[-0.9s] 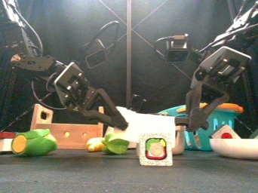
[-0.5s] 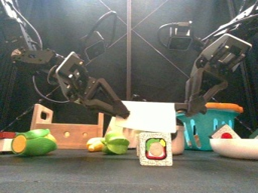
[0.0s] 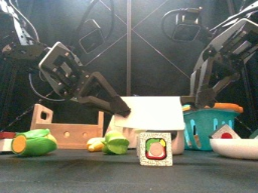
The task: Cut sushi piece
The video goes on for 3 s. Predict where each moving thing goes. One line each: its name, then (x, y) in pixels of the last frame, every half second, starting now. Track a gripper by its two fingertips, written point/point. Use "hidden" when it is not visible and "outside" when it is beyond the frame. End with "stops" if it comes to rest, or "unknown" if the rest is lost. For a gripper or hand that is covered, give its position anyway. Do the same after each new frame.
toy cleaver with pale blade and black handle: (154, 112) (154, 115) (152, 127) (153, 133) (155, 140) stops
left gripper: (129, 114)/(127, 113) (129, 117)/(127, 116) (127, 131)/(125, 130) (128, 138)/(126, 137) (130, 144)/(128, 143) (128, 146)/(126, 145) (127, 147)/(125, 145)
right gripper: (198, 107)/(194, 107) (198, 110)/(194, 110) (196, 120)/(192, 120) (199, 128)/(195, 127) (202, 136)/(197, 135) (207, 137)/(202, 136) (210, 137)/(204, 135)

